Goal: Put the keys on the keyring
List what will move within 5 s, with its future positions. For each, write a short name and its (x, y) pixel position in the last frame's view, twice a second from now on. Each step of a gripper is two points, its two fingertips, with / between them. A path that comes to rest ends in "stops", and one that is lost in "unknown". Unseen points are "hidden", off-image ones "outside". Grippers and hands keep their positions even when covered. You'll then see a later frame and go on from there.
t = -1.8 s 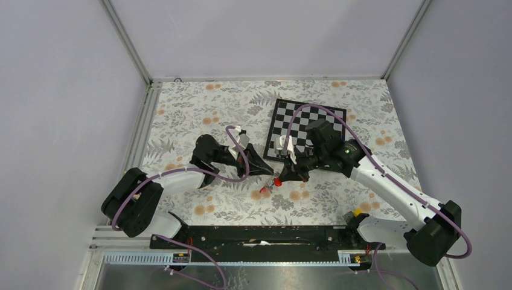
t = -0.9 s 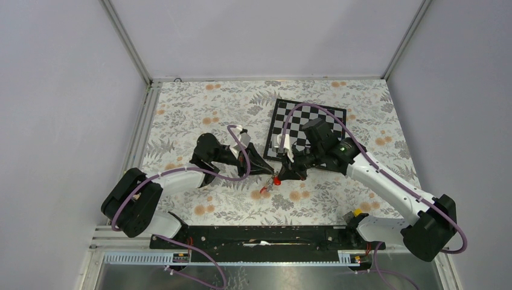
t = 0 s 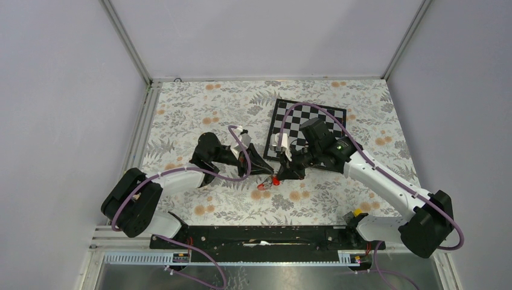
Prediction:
robot's right gripper: (277, 178)/(277, 178) (277, 177)/(277, 177) (276, 172)/(276, 172) (275, 173)/(275, 173) (275, 172)/(275, 172) (278, 172)/(279, 166) (276, 170)/(277, 163) (275, 168)/(275, 168) (277, 168)/(277, 168) stops

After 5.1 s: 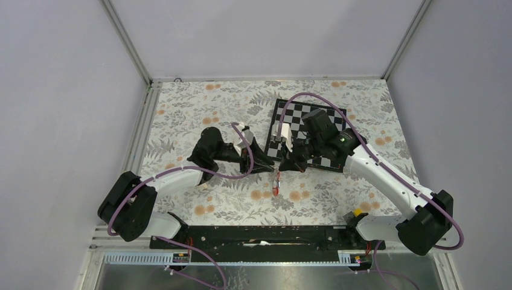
robot's right gripper: (279, 169)/(279, 169) (278, 170)/(278, 170) (278, 169)/(278, 169) (280, 174)/(280, 168) (279, 180)/(279, 173) stops

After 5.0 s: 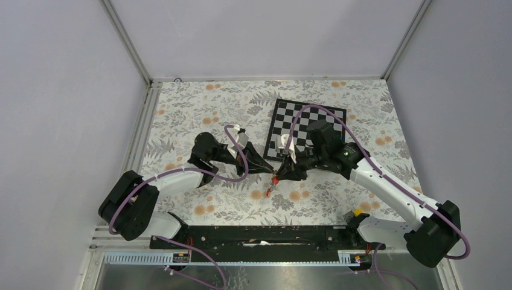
metal keyring holder with red handle: (270, 187) (267, 184) (265, 182) (271, 182) (278, 181) (279, 178) (279, 181) (277, 184) (280, 184) (278, 180) (266, 185)
key with red tag: (274, 179) (274, 178) (276, 176) (281, 171) (282, 167) (281, 165) (279, 168) (279, 169) (281, 167) (284, 164) (283, 173)
robot's left gripper: (274, 171)/(274, 171) (274, 169)/(274, 169) (273, 167)/(273, 167) (273, 168)/(273, 168) (274, 164)/(273, 165) (274, 159)/(273, 172) (275, 163)/(272, 180) (277, 177)/(273, 187) (273, 183)/(273, 185) (271, 178)/(271, 180) (259, 183)/(259, 184)
robot's right gripper: (276, 178)/(276, 175) (276, 179)/(276, 179) (279, 174)/(279, 174) (284, 171)/(284, 171) (285, 168)/(285, 168) (285, 164)/(285, 164) (282, 168)/(282, 168) (282, 168)/(282, 168) (283, 166)/(283, 166) (287, 163)/(287, 163) (285, 171)/(285, 171)

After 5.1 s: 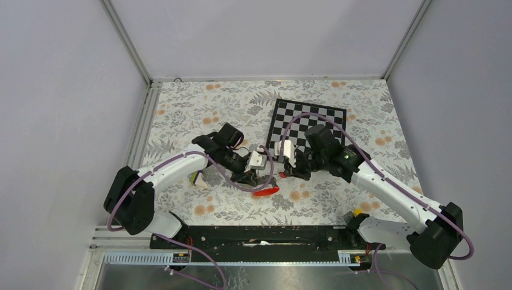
metal keyring holder with red handle: (264, 186) (254, 191) (253, 190) (251, 191) (259, 191) (272, 189) (274, 187) stops
key with red tag: (282, 175) (282, 181) (282, 179) hidden hidden hidden hidden hidden hidden hidden (298, 173)
robot's left gripper: (257, 184)/(257, 185) (251, 190)/(250, 192) (249, 187)/(249, 188) (248, 188)/(248, 189) (240, 188)/(242, 193) (232, 185)/(236, 191) (228, 181)/(232, 187) (225, 175)/(230, 182) (220, 167)/(226, 176) (214, 137)/(225, 151) (193, 117)/(214, 128)
robot's right gripper: (284, 173)/(284, 173) (284, 182)/(284, 182) (284, 179)/(284, 179) (282, 178)/(282, 178) (288, 175)/(288, 175) (292, 172)/(292, 172) (295, 170)/(295, 169) (297, 177)/(298, 174) (301, 179)/(303, 169) (304, 164)/(316, 145) (314, 136)/(334, 124)

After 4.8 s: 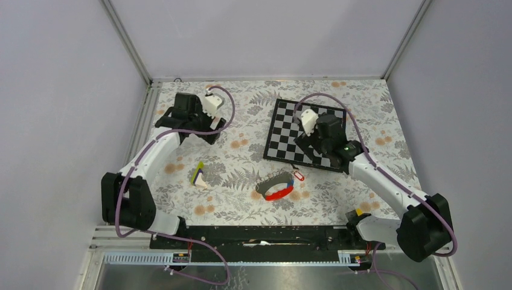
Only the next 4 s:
robot's left gripper: (202, 123)/(219, 136) (190, 113)/(212, 124) (191, 121)/(214, 130) (188, 121)/(211, 128) (186, 121)/(210, 127) stops
robot's right gripper: (308, 146)/(325, 131) (316, 131)/(339, 122) (315, 134)/(338, 126) (324, 130)/(349, 124) stops

